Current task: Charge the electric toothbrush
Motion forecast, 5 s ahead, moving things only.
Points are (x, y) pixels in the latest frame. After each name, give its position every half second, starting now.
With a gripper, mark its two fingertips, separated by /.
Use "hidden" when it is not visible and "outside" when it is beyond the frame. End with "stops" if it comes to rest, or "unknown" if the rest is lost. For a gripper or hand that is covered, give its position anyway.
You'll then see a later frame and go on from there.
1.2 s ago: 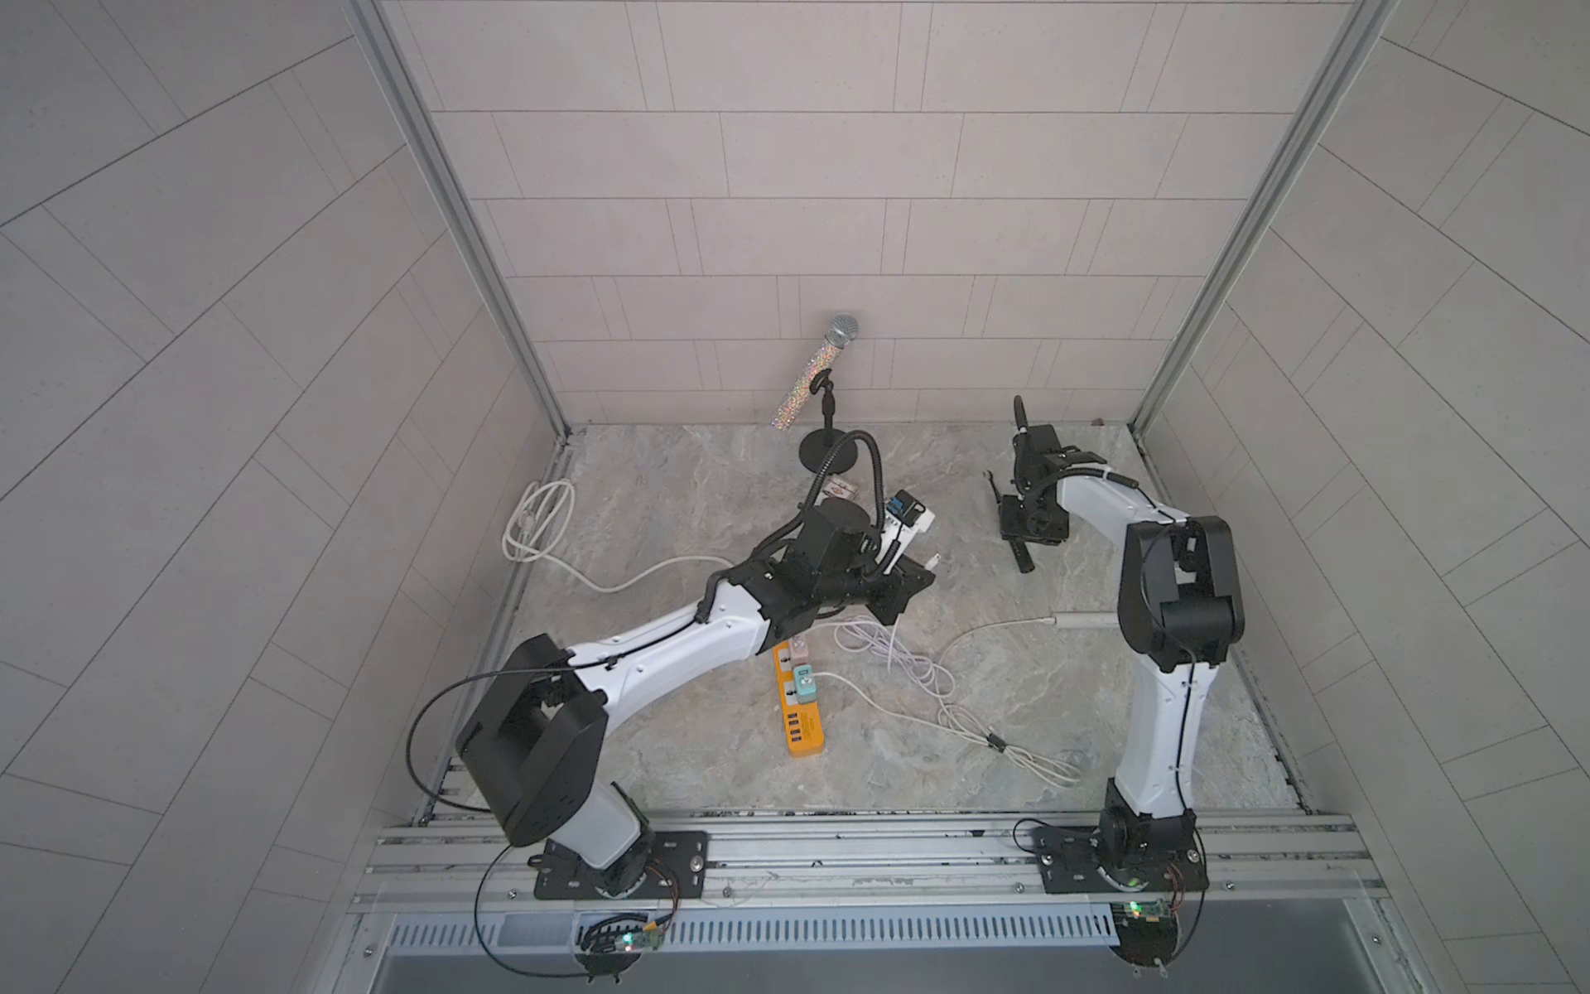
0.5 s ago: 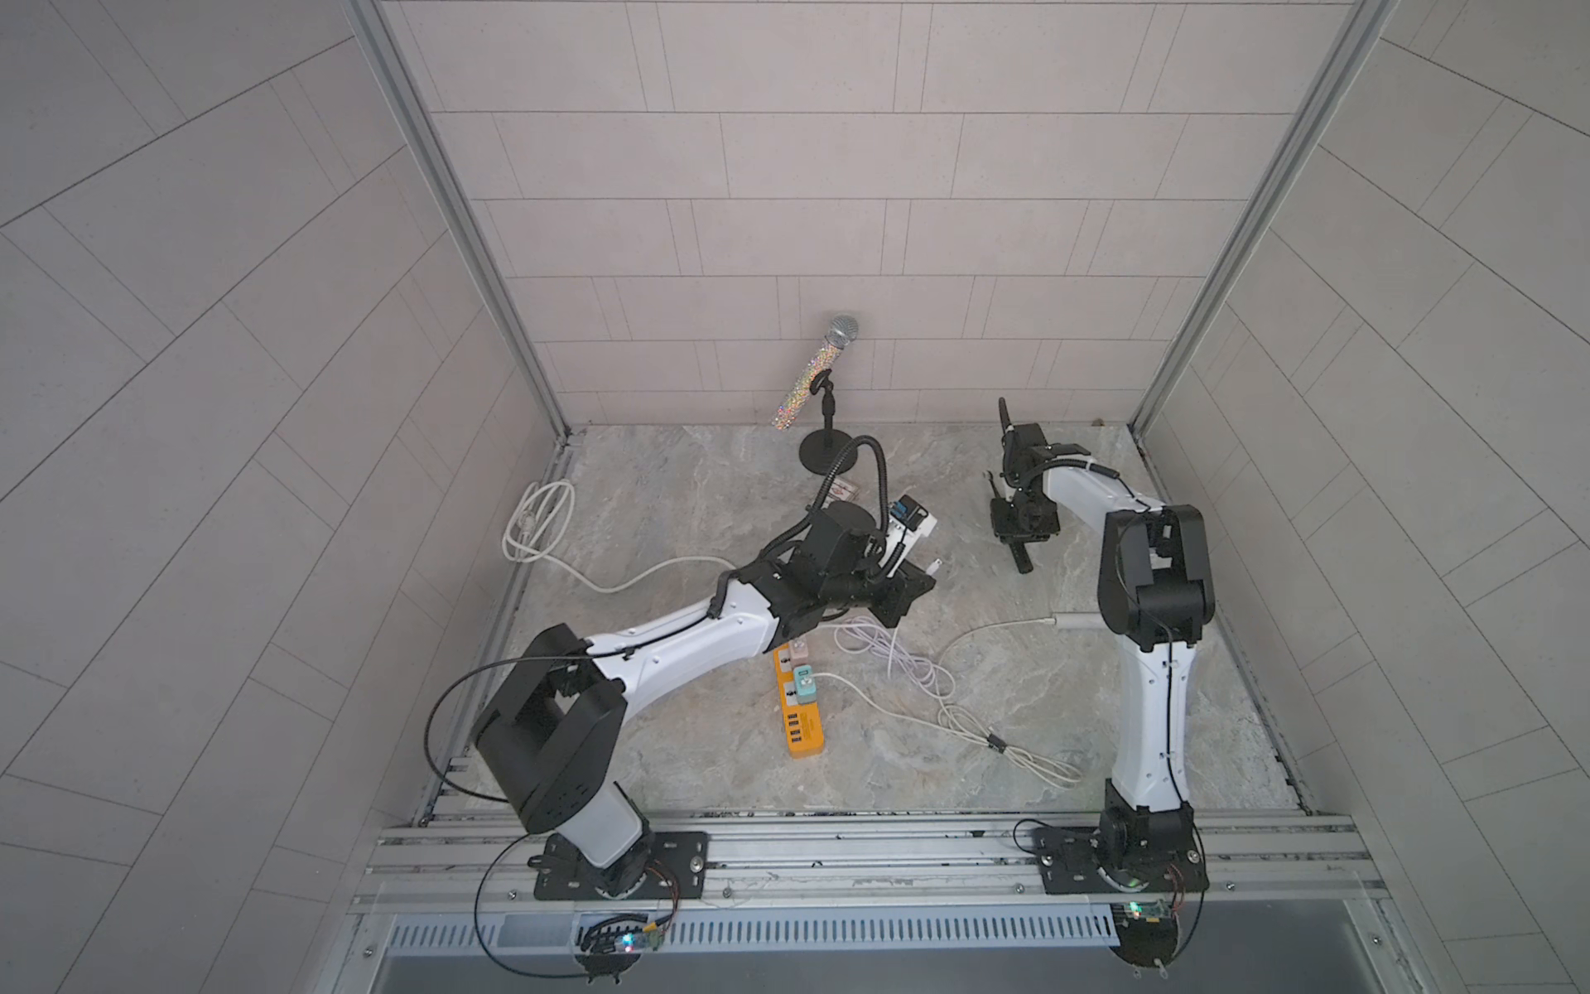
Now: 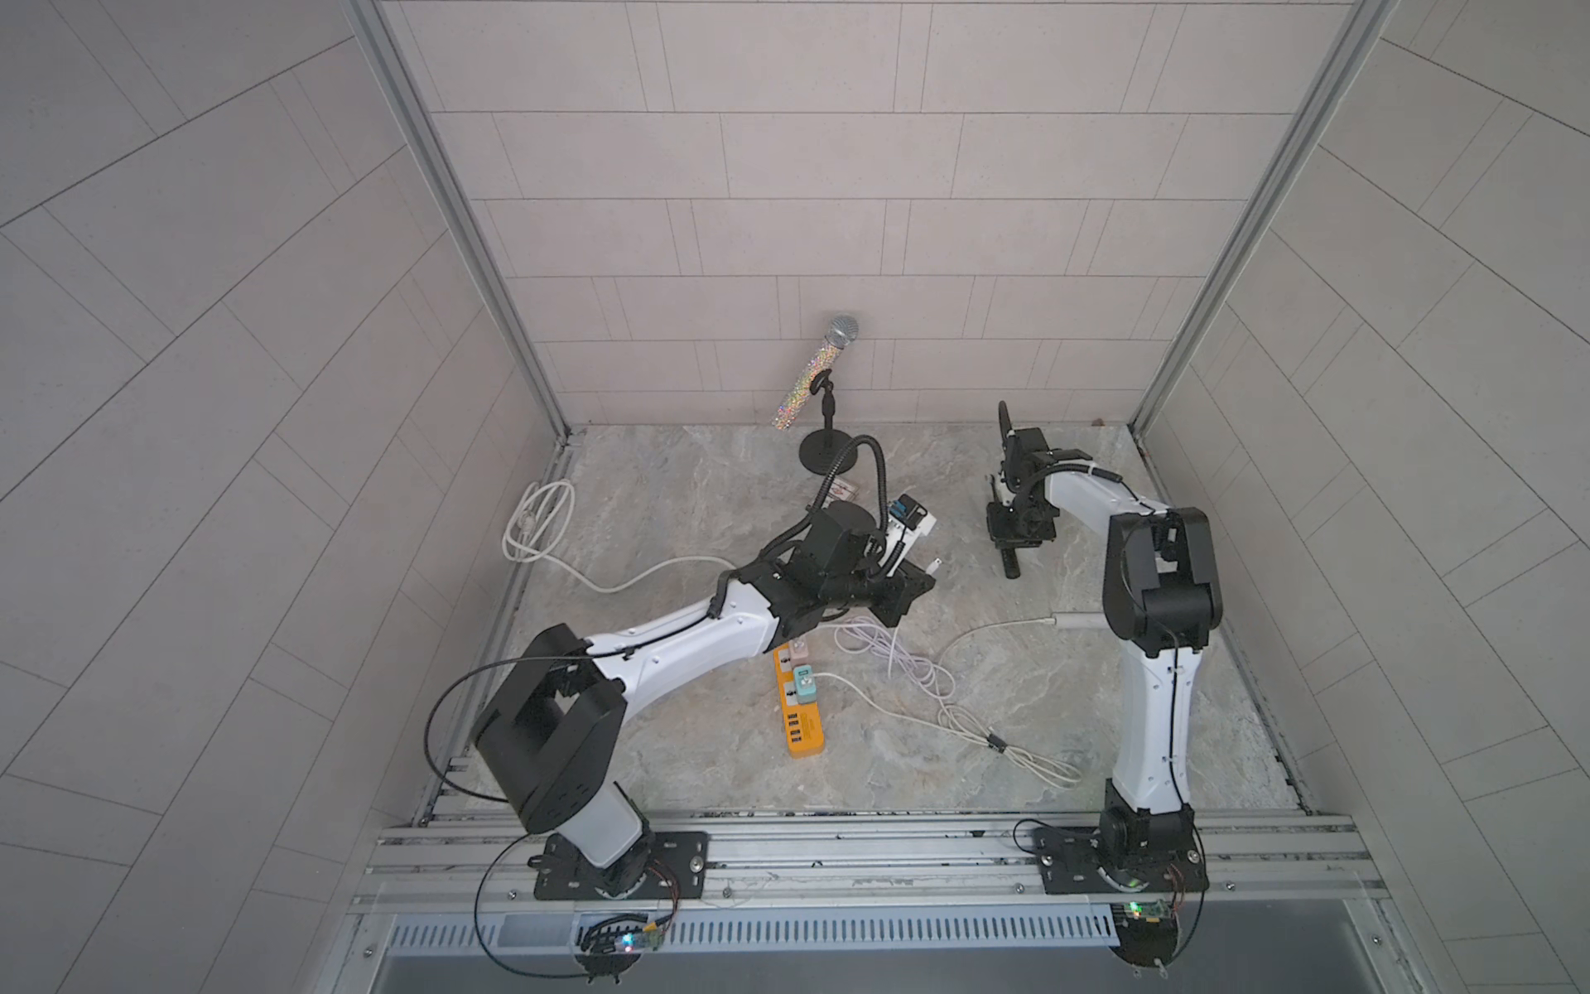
black electric toothbrush: (1004, 534) (1009, 475) (1002, 472) (995, 470) (982, 478) stops
right gripper: (996, 544)/(1014, 542) (999, 487)/(1006, 502) (994, 484)/(996, 500) (990, 480)/(986, 497) (979, 486)/(974, 505) (980, 487)/(973, 507) (981, 487)/(974, 506) (978, 486)/(971, 504) (973, 486)/(965, 506) (975, 492)/(966, 511) (976, 499)/(966, 516)

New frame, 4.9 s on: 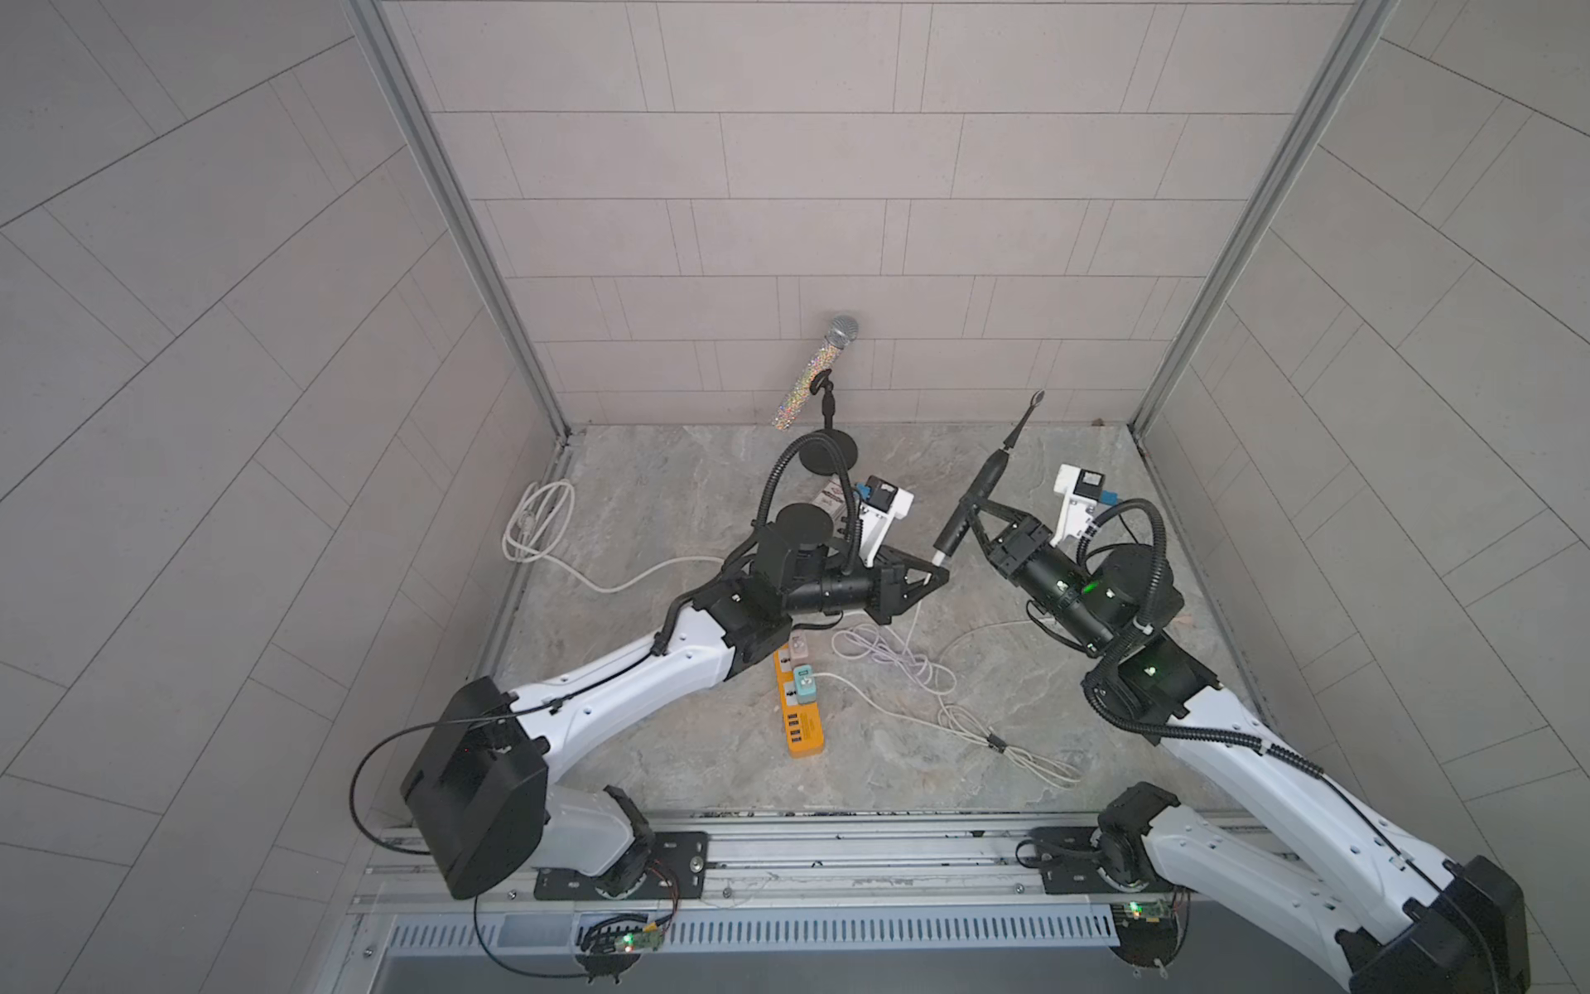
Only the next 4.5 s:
black electric toothbrush: (981, 482) (976, 480) (974, 451) (974, 456) (1006, 476) (1054, 523) (1054, 567) stops
left gripper: (942, 564)/(949, 577) (932, 541)/(943, 563) (937, 548)/(949, 565) (943, 554)/(950, 564) (916, 556)/(925, 566) (860, 557)/(869, 566) (834, 563)/(841, 571) (804, 564)/(816, 570) (718, 570)/(738, 573) (619, 576)/(647, 577)
right gripper: (976, 497)/(966, 514) (974, 497)/(964, 515) (974, 467)/(964, 487) (973, 472)/(964, 492) (1002, 485)/(992, 505) (1044, 523)/(1032, 544) (1035, 567)/(1025, 589) (1030, 567)/(1024, 593) (1050, 543)/(1040, 569) (1077, 514)/(1060, 537)

